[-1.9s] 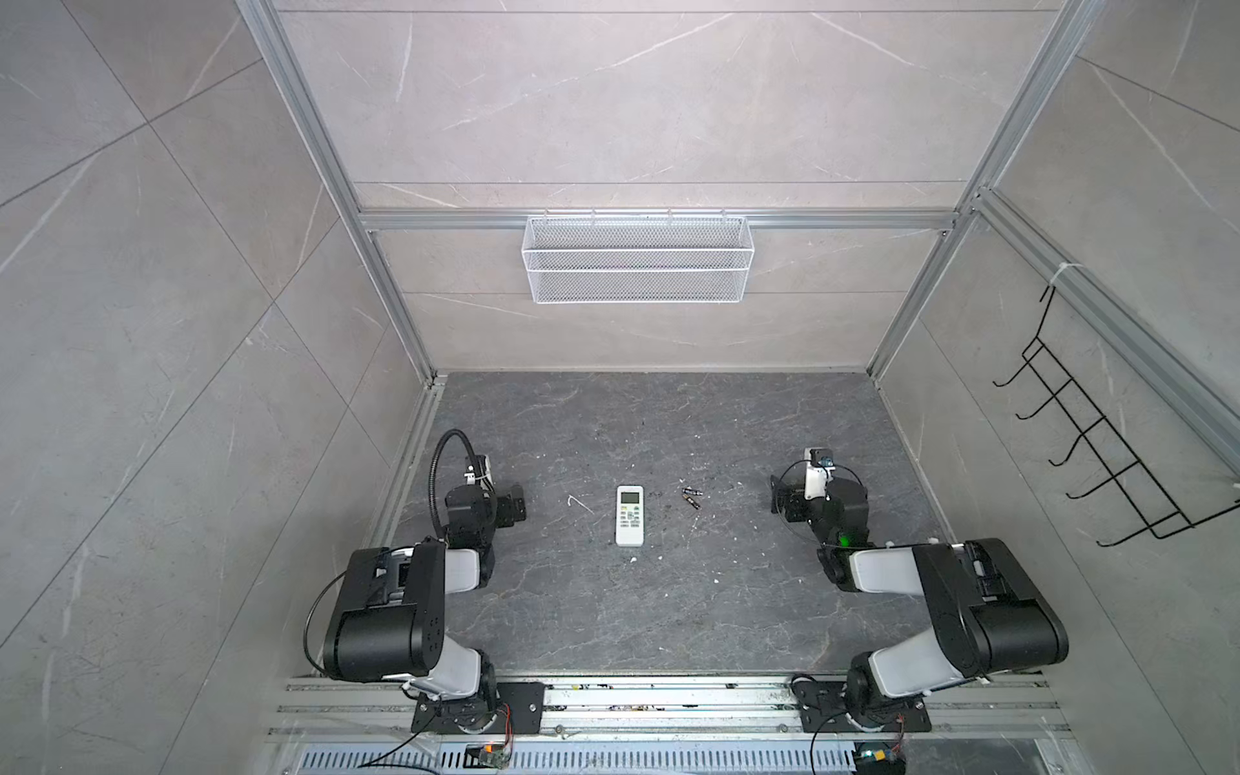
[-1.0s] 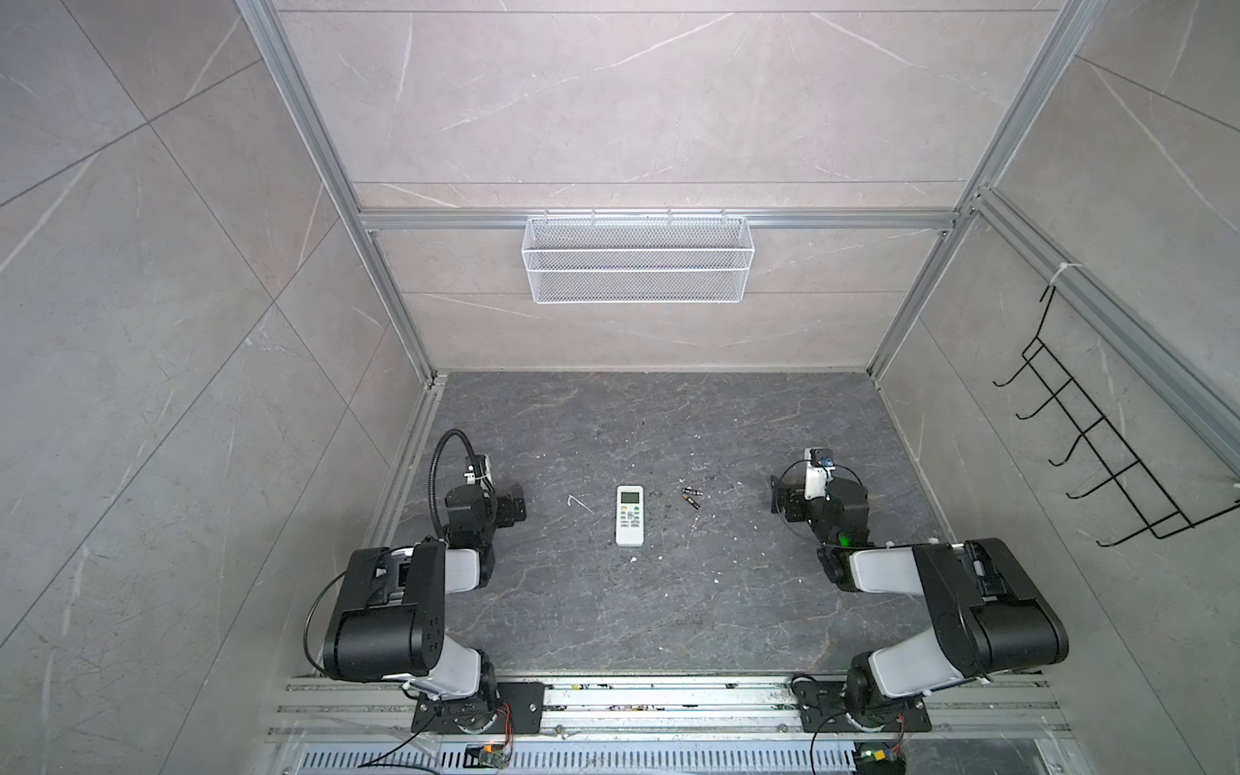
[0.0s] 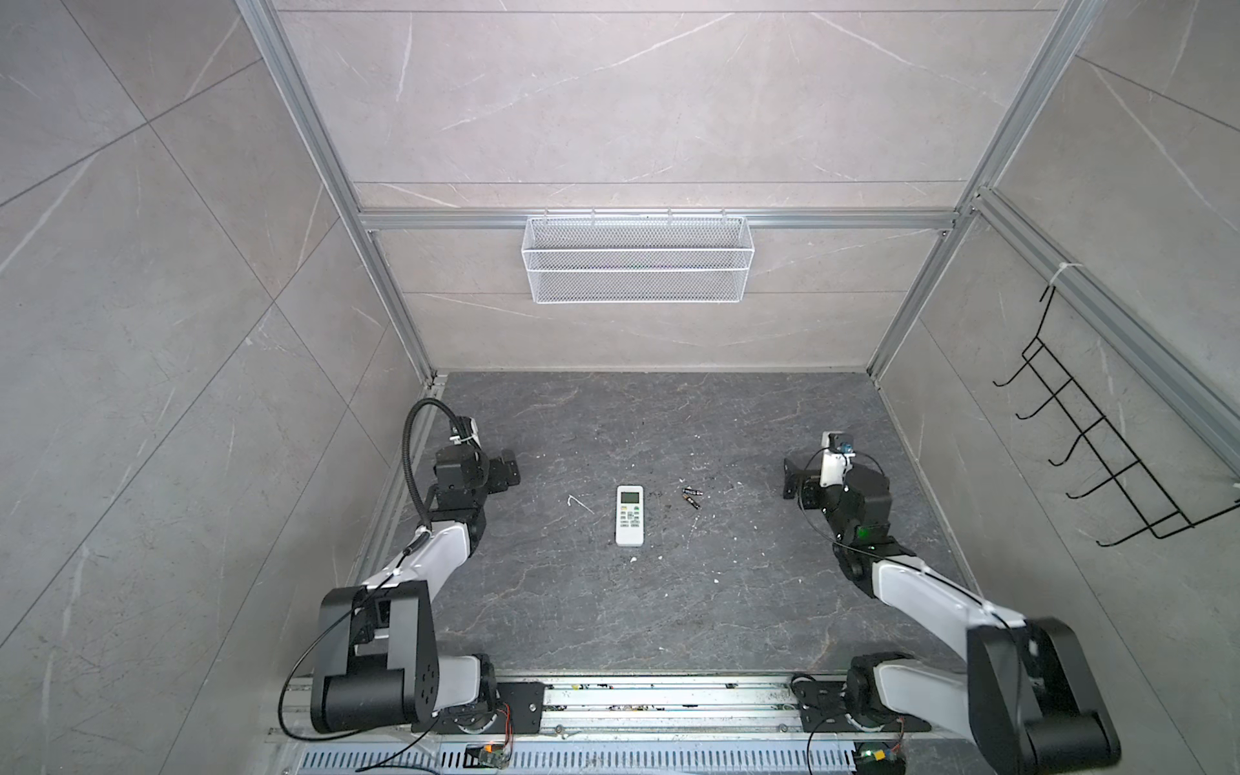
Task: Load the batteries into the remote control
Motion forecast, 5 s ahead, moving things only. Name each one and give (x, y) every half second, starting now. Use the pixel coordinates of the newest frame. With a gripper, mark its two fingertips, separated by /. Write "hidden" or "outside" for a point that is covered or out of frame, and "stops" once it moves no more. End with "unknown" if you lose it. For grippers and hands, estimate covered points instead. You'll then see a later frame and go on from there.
white remote control: (630, 515) (630, 515) (630, 515) (630, 515) (630, 515) (630, 515) (630, 515) (625, 523) (629, 506) (651, 471) (666, 446)
robot's left gripper: (463, 464)/(511, 454) (490, 478)/(532, 461) (481, 523)/(513, 491) (549, 519)/(587, 499) (602, 495)/(642, 489) (605, 504)/(646, 506) (611, 506)/(647, 509) (616, 509)/(641, 510) (611, 501)/(634, 493) (652, 447)/(662, 433) (667, 438)/(669, 422)
robot's right gripper: (785, 462)/(833, 461) (817, 408)/(865, 429) (810, 439)/(855, 463) (733, 496)/(774, 503) (734, 484)/(776, 491) (729, 485)/(770, 489) (727, 486)/(768, 490) (728, 486)/(768, 490) (713, 492)/(751, 496) (677, 471)/(690, 485) (672, 460)/(677, 478)

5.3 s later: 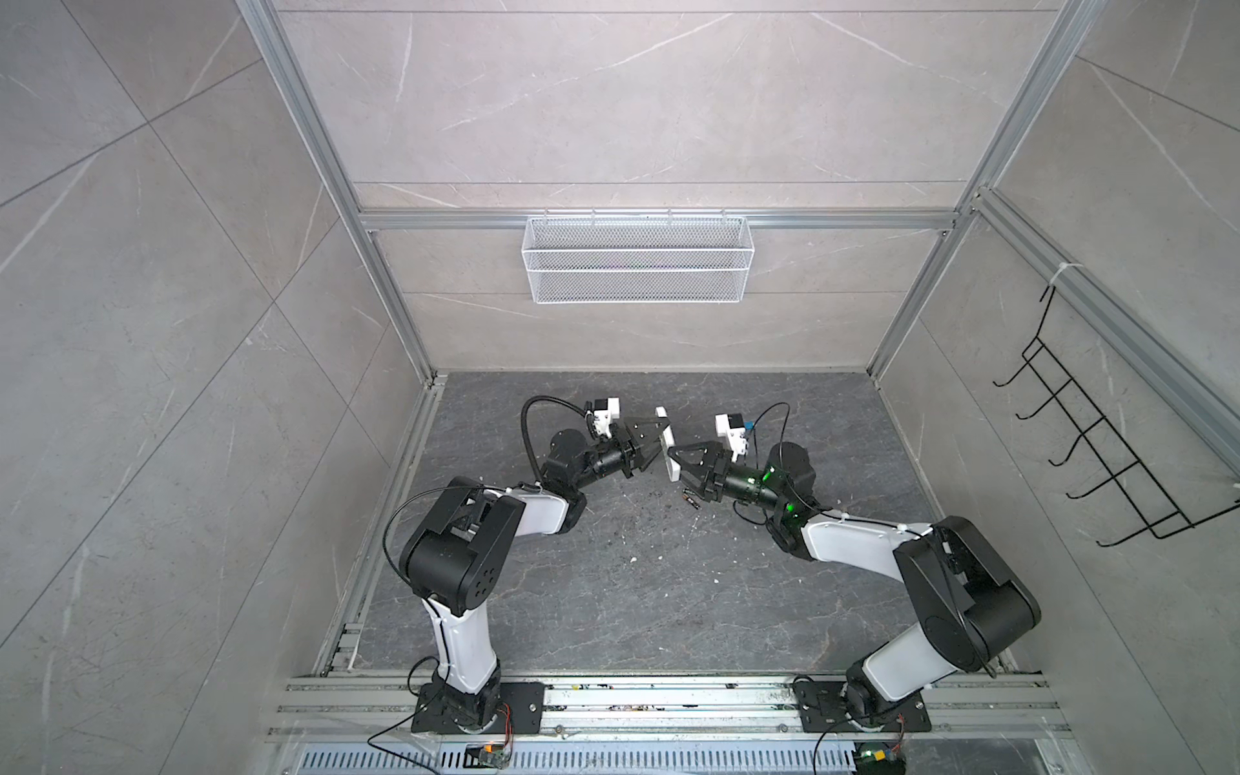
white remote control: (666, 444) (666, 444) (673, 454) (682, 467) (680, 477) (670, 471) (636, 479) (602, 487) (593, 488) stops
white battery cover: (672, 469) (672, 469) (678, 479) (686, 492) hidden hidden hidden (610, 504) stops
robot's left gripper: (667, 438)/(668, 422) (669, 439)/(669, 423) (670, 440)/(671, 423) (644, 450)/(663, 430) (661, 468)/(678, 455) (666, 466)/(677, 457) (636, 461)/(640, 457) (592, 482)/(594, 477) (589, 474)/(591, 470) stops
robot's right gripper: (668, 452)/(671, 468) (661, 443)/(663, 456) (658, 444)/(661, 455) (669, 474)/(689, 474) (666, 492)/(689, 486) (659, 484)/(682, 478) (639, 485)/(678, 476) (634, 475)/(666, 486) (600, 495)/(617, 513) (599, 497)/(609, 513) (596, 492)/(606, 507)

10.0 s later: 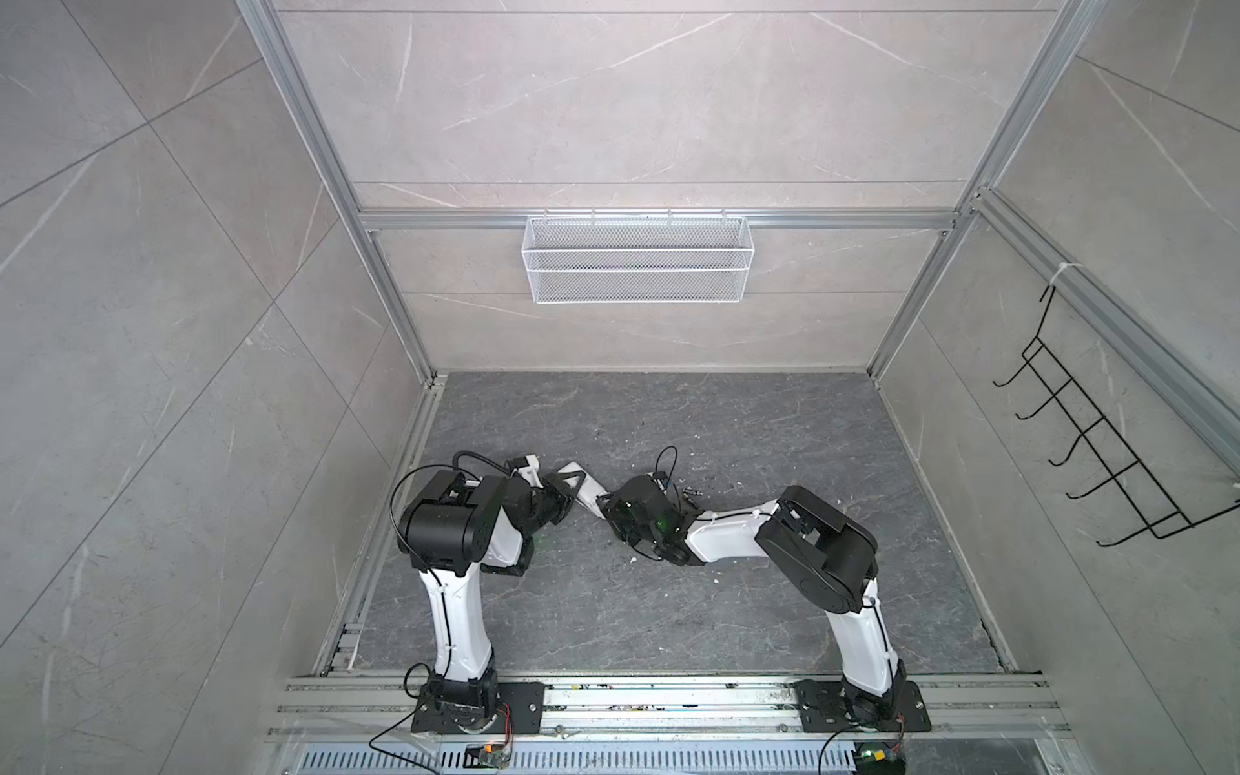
white remote control: (587, 488) (583, 492) (579, 490) (575, 489) (579, 473) (587, 451) (594, 448) (597, 451) (598, 446) (598, 440) (587, 449)
white battery cover: (603, 504) (610, 515) (617, 515) stops
robot's left gripper: (584, 480)/(585, 475) (580, 482)/(582, 477) (572, 485)/(575, 481) (563, 483)/(566, 478) (581, 473)/(583, 468) (582, 443)/(581, 438) (589, 441)/(587, 435) (588, 444)/(584, 436) (586, 447)/(581, 427) (588, 434)/(586, 427) (576, 442)/(575, 437)
robot's right gripper: (598, 501)/(607, 513) (607, 509)/(613, 517) (615, 511)/(621, 520) (622, 506)/(644, 526) (631, 503)/(659, 516) (605, 469)/(625, 485) (595, 450)/(604, 462) (595, 448)/(598, 454) (604, 442)/(607, 447) (598, 439)/(601, 444) (629, 449)/(657, 460)

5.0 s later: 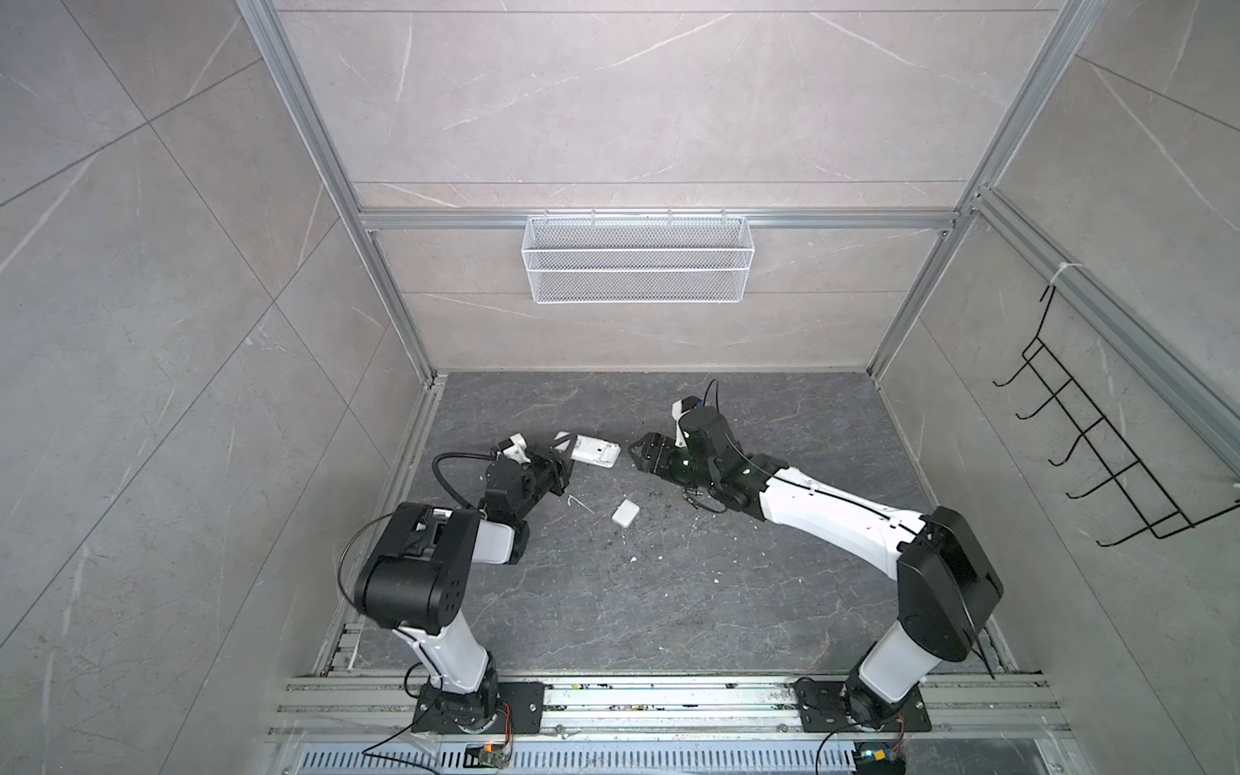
white remote control: (587, 449) (580, 477) (587, 482) (587, 482) (587, 482) (587, 482) (588, 482) (594, 478) (617, 460) stops
robot's left gripper: (576, 442)/(575, 437) (573, 467)/(574, 463) (578, 473)/(579, 468) (578, 472)/(579, 468) (578, 472)/(580, 468) (578, 472)/(580, 468) (578, 472)/(580, 468) (585, 469)/(586, 465) (608, 447)/(609, 442) stops
robot's right gripper: (629, 449)/(657, 460) (683, 491)/(704, 488) (680, 496)/(697, 493) (684, 500)/(695, 497) (686, 501)/(691, 499) (689, 500)/(694, 500) (688, 503)/(697, 502) (699, 504)/(703, 505) (684, 460)/(689, 461) (663, 446)/(667, 448) (655, 446)/(659, 448)

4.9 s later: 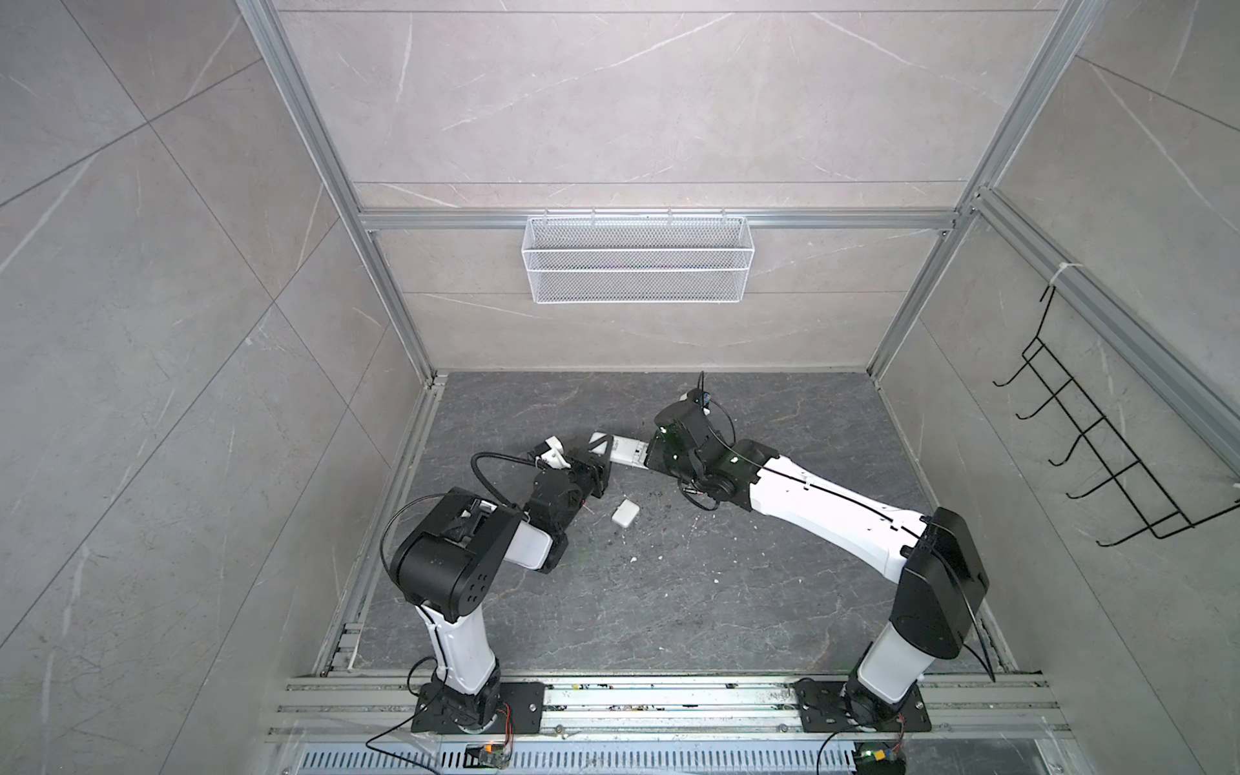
robot's right gripper: (655, 447)/(659, 448) (650, 442)/(654, 443) (650, 445)/(655, 447) (652, 450)/(656, 452) (646, 449)/(660, 454) (650, 414)/(680, 431) (677, 412)/(682, 448) (667, 422)/(655, 458) (657, 428)/(645, 461) stops

